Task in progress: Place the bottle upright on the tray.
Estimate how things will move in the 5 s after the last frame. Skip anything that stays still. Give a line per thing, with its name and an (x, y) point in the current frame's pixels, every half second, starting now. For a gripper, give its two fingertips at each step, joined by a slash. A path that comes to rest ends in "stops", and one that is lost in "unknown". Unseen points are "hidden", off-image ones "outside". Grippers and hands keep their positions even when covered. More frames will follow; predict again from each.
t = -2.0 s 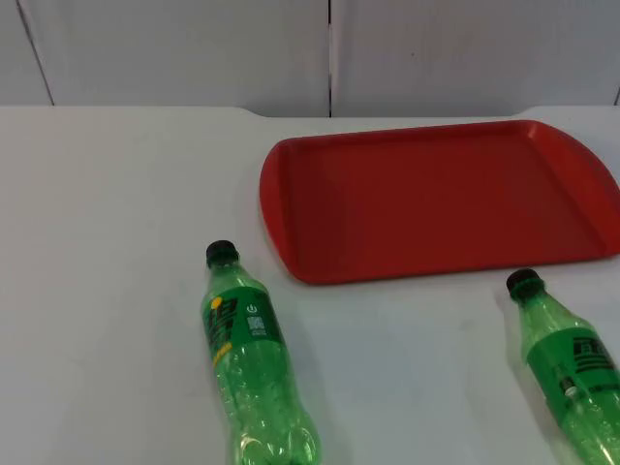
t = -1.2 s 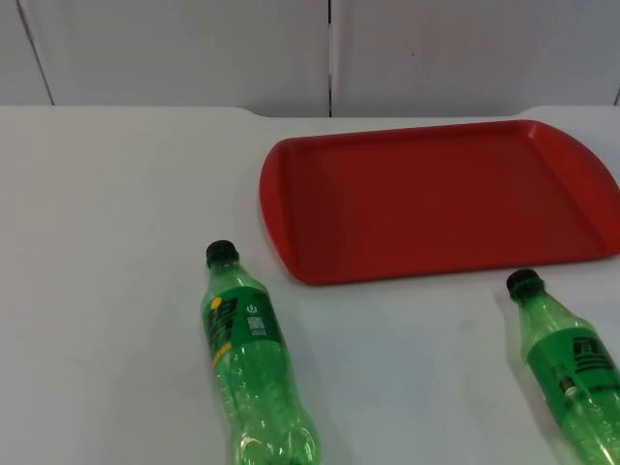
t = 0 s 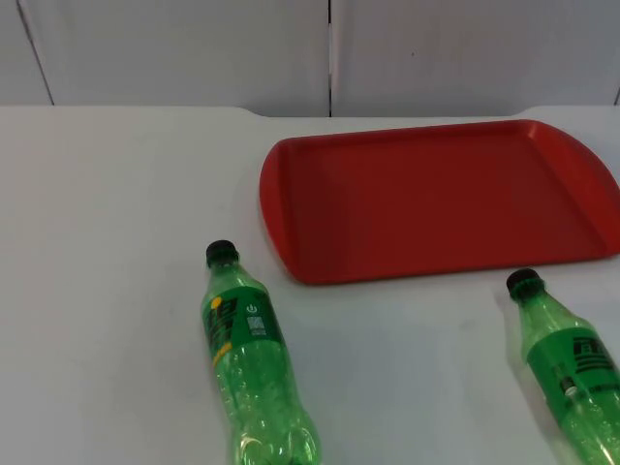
left gripper: outside outside outside (6, 165)/(160, 151) (55, 224)/(203, 205) (117, 298)/(257, 272) (159, 324)/(288, 294) (181, 350)/(304, 323) (189, 357)/(308, 332) (197, 357)/(298, 339) (207, 357)/(286, 346)

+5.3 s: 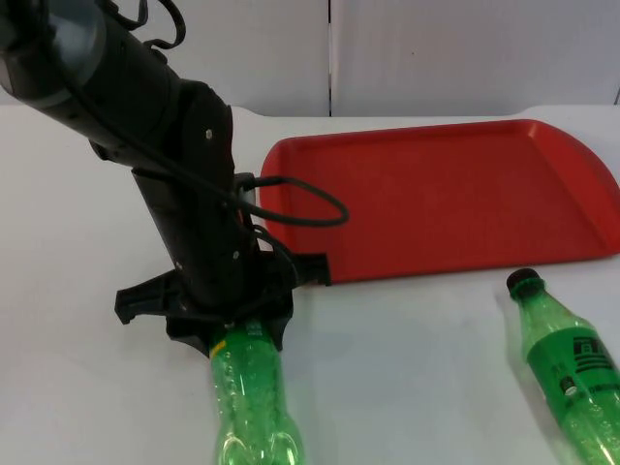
green plastic soda bottle: (247, 366) (257, 315) (267, 264) (289, 120) (307, 4) hidden hidden (402, 52) (401, 63) (400, 81) (398, 99)
left gripper: (212, 357)/(279, 350) (224, 298)/(291, 295) (235, 239)/(303, 240) outside outside outside outside (382, 19)/(441, 15) (382, 31)/(441, 29) (382, 51)/(441, 51) (382, 71)/(441, 74)

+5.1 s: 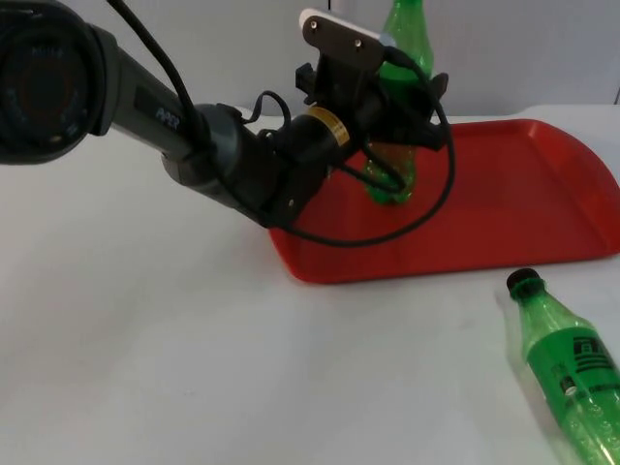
left gripper: (382, 75)/(441, 78) (373, 72)/(449, 75) (354, 66)/(459, 87) (331, 72)/(435, 91) (291, 84)/(404, 107) (262, 21)/(383, 41) (226, 1)/(355, 5) outside outside outside outside

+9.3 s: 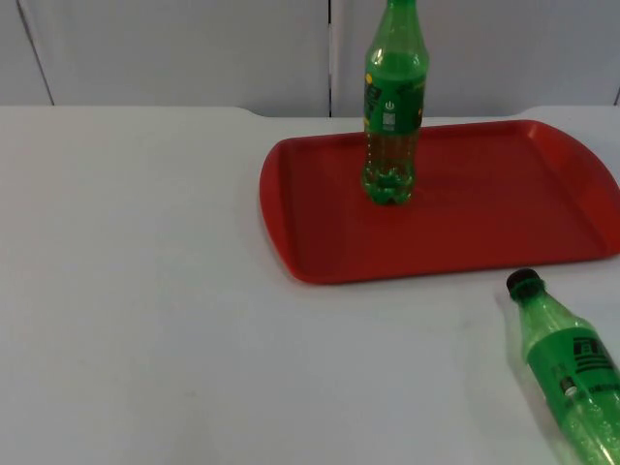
right gripper: outside outside outside outside outside outside outside outside (538, 361)/(618, 346) (516, 407)/(618, 388) (536, 412)/(612, 395)

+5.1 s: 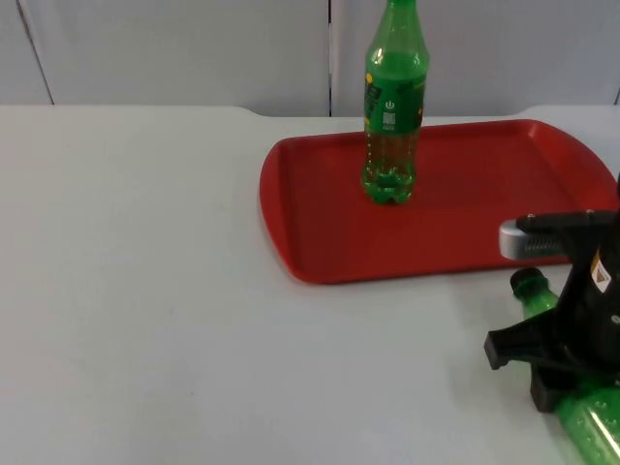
green plastic soda bottle: (580, 381) hidden hidden hidden hidden hidden hidden (594, 10) (573, 23) (548, 41) (533, 62)
right gripper: (542, 411)/(610, 395) outside outside outside outside outside outside outside outside (515, 13)/(567, 5) (502, 40)/(552, 29)

